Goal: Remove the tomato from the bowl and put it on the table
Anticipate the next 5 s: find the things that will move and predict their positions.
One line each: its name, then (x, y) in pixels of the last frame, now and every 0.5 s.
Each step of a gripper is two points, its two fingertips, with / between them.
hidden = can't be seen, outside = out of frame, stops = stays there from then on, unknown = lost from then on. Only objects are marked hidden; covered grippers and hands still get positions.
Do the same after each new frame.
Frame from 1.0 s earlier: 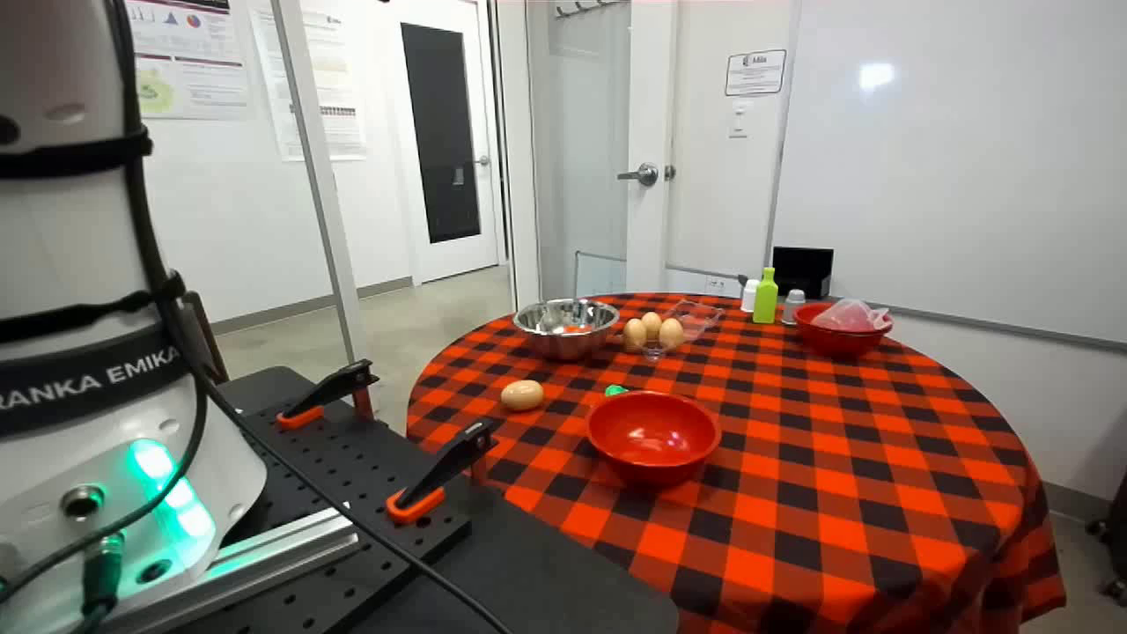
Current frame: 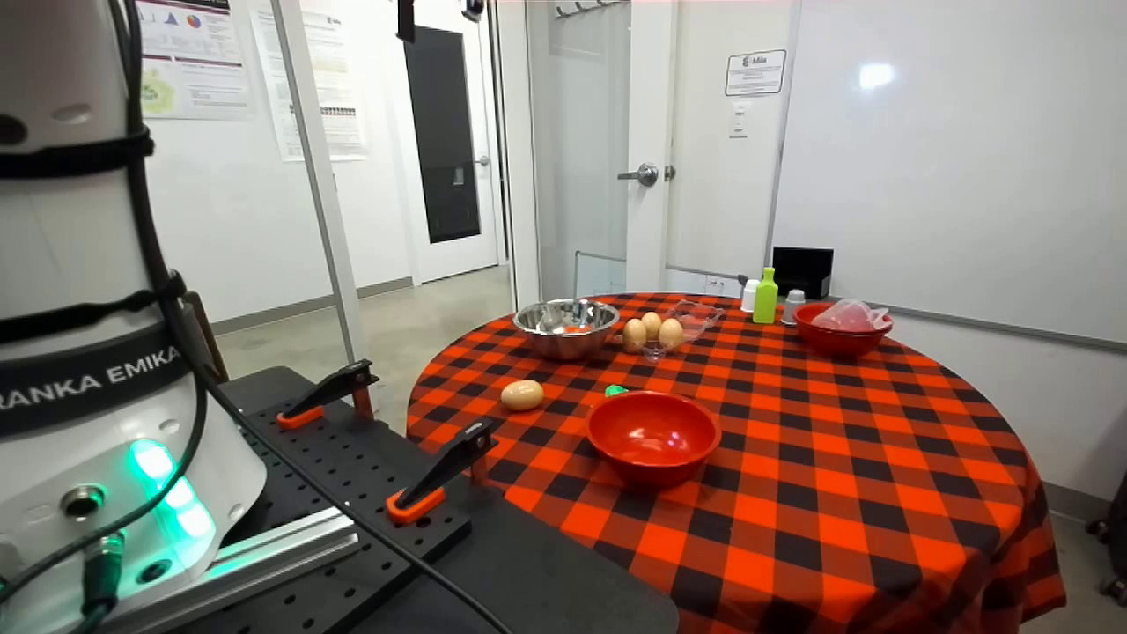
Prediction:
gripper: (474, 18)/(412, 40) (517, 136)/(459, 142) (540, 215)/(489, 214) (557, 263)/(511, 259) (572, 289)/(529, 283) (582, 305)/(541, 298) (596, 314)/(554, 310) (599, 325)/(558, 320) (599, 334)/(558, 329) (589, 345)/(561, 342) (588, 344)/(561, 340)

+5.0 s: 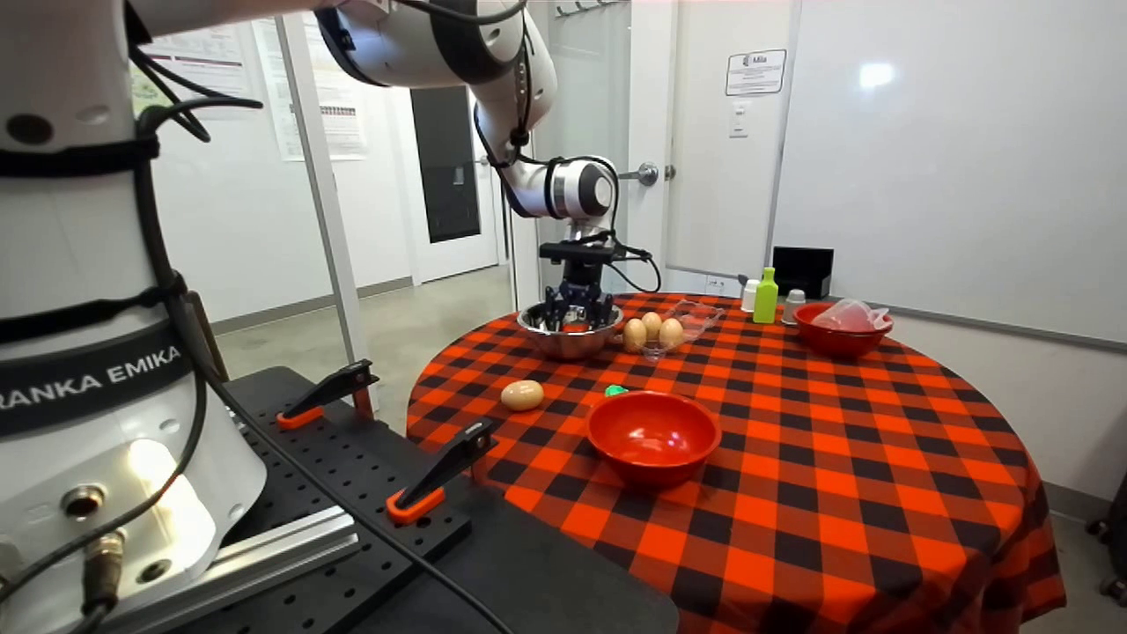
red tomato: (574, 335) (576, 308) (553, 290) (507, 298) (465, 337) (461, 356) (477, 367) (487, 374) stops
gripper: (588, 344)/(561, 340) (591, 318)/(564, 315) (573, 300)/(545, 296) (511, 306)/(484, 298) (475, 352)/(448, 342) (470, 373)/(443, 363) (489, 382)/(464, 371) (499, 390)/(473, 380) (508, 387)/(471, 371) (508, 363)/(471, 349) (498, 319)/(458, 306)

